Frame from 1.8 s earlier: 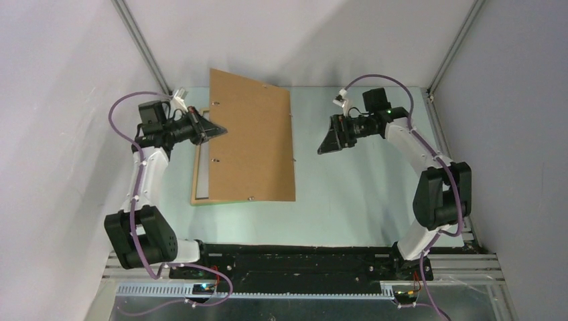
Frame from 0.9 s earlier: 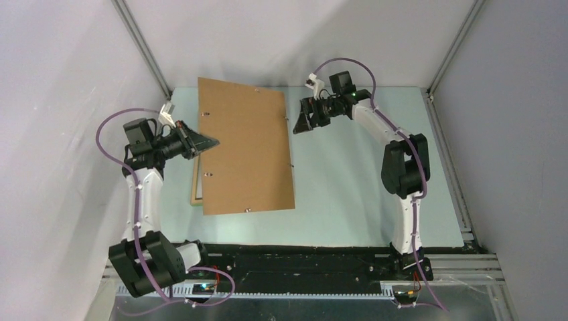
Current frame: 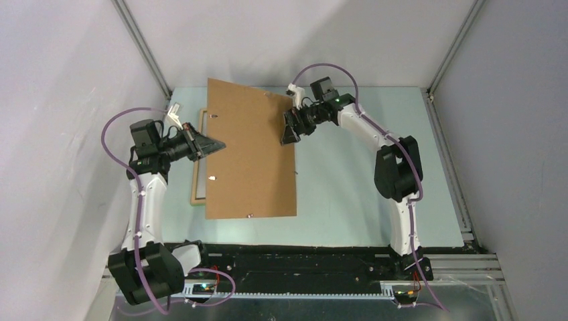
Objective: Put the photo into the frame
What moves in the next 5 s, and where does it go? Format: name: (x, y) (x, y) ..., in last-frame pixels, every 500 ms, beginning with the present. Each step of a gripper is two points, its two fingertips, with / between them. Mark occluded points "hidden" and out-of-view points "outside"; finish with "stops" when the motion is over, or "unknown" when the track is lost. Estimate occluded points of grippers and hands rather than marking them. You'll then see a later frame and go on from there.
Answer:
brown backing board: (253, 152) (253, 152) (249, 146) (249, 144) (249, 143) (248, 144) (249, 143) (250, 142) (241, 141) (228, 144) (228, 149)
robot's left gripper: (225, 145)/(225, 145) (225, 144)/(225, 144) (222, 139)/(222, 139) (221, 136)/(221, 136) (222, 135)/(222, 135) (221, 134)/(221, 134) (220, 131)/(220, 131) (222, 132)/(222, 132) (212, 133)/(212, 133) (198, 137)/(198, 137) (199, 142)/(199, 142)
robot's right gripper: (282, 144)/(293, 135) (283, 154)/(293, 144) (285, 170)/(295, 160) (284, 170)/(294, 160) (283, 169)/(293, 158) (280, 175)/(289, 164) (282, 184)/(291, 173) (295, 162)/(308, 152) (296, 140)/(311, 135) (280, 143)/(294, 141) (276, 149)/(292, 146)

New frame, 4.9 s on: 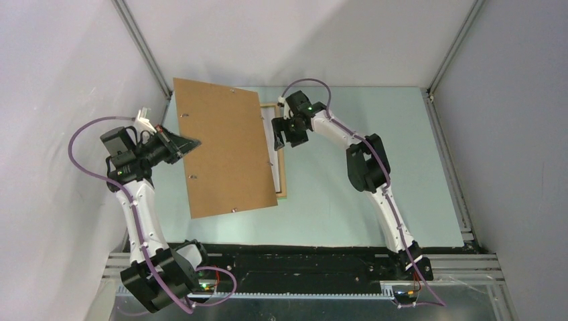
brown backing board: (228, 149) (229, 149) (229, 149) (227, 148) (238, 138) (261, 129) (279, 132) (292, 140) (295, 146) stops
wooden picture frame with white sheet: (239, 153) (239, 153) (239, 153) (251, 157) (275, 157) (292, 155) (297, 157) stops
robot's left gripper: (199, 142)/(199, 142) (199, 142)/(199, 142) (199, 142)/(199, 142) (199, 141)/(199, 141) (208, 134)/(208, 134) (232, 118)/(232, 118) (253, 123)/(253, 123) (266, 125)/(266, 125) (269, 132)/(269, 132) stops
robot's right gripper: (276, 149)/(292, 146) (278, 151)/(290, 149) (279, 153)/(286, 151) (286, 153)/(290, 153) (319, 155)/(322, 154) (338, 158)/(341, 158) (343, 144)/(356, 145) (340, 130)/(355, 129) (338, 117)/(352, 116) (335, 125)/(347, 125) (332, 127)/(344, 127)

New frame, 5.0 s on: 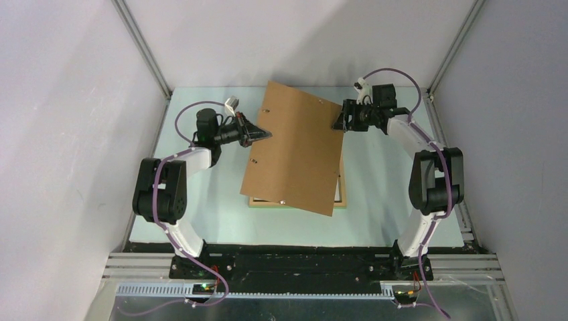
robot's left gripper: (272, 134)/(272, 134) (271, 132)/(271, 132) (271, 132)/(271, 132) (271, 131)/(271, 131) (271, 130)/(271, 130) (271, 127)/(271, 127) (270, 126)/(270, 126) (268, 124)/(268, 124) (268, 124)/(268, 124) (267, 123)/(267, 123) (268, 131)/(268, 131)
robot's right gripper: (332, 128)/(344, 128) (328, 134)/(340, 135) (328, 140)/(339, 141) (325, 153)/(337, 153) (325, 157)/(336, 156) (325, 162)/(336, 160) (323, 168)/(334, 166) (323, 172)/(334, 169) (322, 174)/(333, 170) (335, 157)/(347, 153) (336, 132)/(349, 129)

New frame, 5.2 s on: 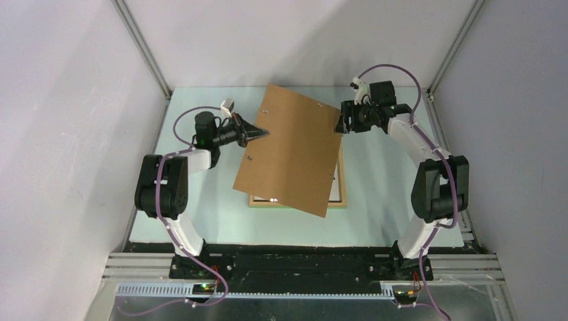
brown backing board: (293, 151) (294, 148) (294, 148) (295, 146) (295, 144) (293, 142) (292, 140) (291, 138) (290, 137) (289, 140) (288, 145)
robot's left gripper: (269, 132)/(269, 132) (269, 131)/(269, 131) (270, 131)/(270, 131) (270, 131)/(270, 131) (268, 126)/(268, 126) (267, 124)/(267, 124) (265, 123)/(265, 123) (265, 122)/(265, 122) (262, 122)/(262, 122) (261, 125)/(261, 125) (261, 133)/(261, 133)
robot's right gripper: (335, 130)/(348, 129) (334, 131)/(346, 129) (329, 133)/(341, 131) (330, 135)/(341, 133) (331, 148)/(342, 144) (326, 162)/(336, 156) (323, 168)/(334, 162) (320, 173)/(330, 166) (322, 170)/(332, 163) (337, 157)/(348, 151) (347, 151)/(359, 147)

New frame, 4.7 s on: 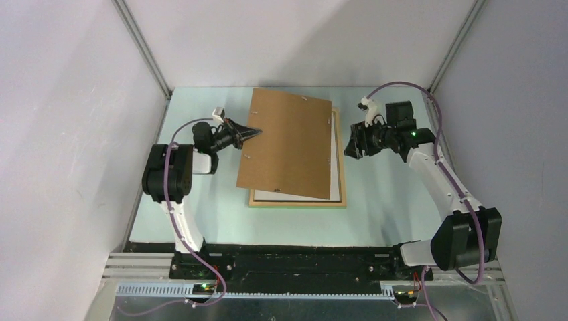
brown backing board: (288, 144) (288, 146) (292, 150) (295, 152) (295, 151) stops
robot's left gripper: (261, 130)/(261, 130) (261, 134)/(261, 134) (264, 137)/(264, 137) (268, 139)/(268, 139) (269, 138)/(269, 138) (270, 138)/(270, 138) (271, 138)/(271, 138) (272, 139)/(272, 139) stops
robot's right gripper: (344, 152)/(356, 147) (347, 151)/(359, 148) (347, 153)/(358, 151) (347, 155)/(357, 155) (347, 154)/(357, 154) (348, 154)/(358, 154) (348, 155)/(358, 154) (348, 155)/(358, 155) (348, 156)/(358, 156) (341, 162)/(351, 162) (334, 166)/(344, 167)

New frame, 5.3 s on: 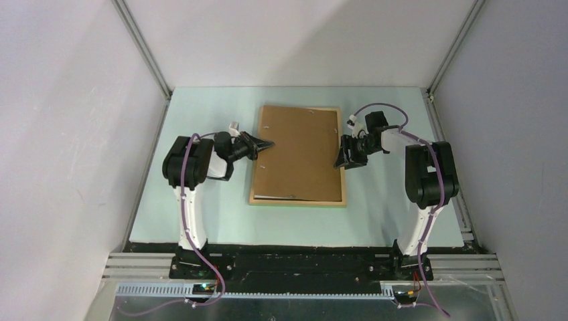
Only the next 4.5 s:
robot's left gripper: (274, 144)/(274, 143) (275, 145)/(276, 140) (275, 147)/(280, 135) (267, 152)/(278, 140) (262, 154)/(276, 143) (258, 156)/(273, 145) (251, 157)/(269, 148) (241, 153)/(261, 147) (238, 158)/(258, 155) (240, 160)/(255, 158)
robot's right gripper: (334, 166)/(344, 167) (335, 166)/(344, 167) (335, 165)/(344, 166) (337, 163)/(346, 164) (336, 163)/(346, 164) (329, 156)/(339, 155) (330, 157)/(339, 156) (330, 156)/(340, 155) stops

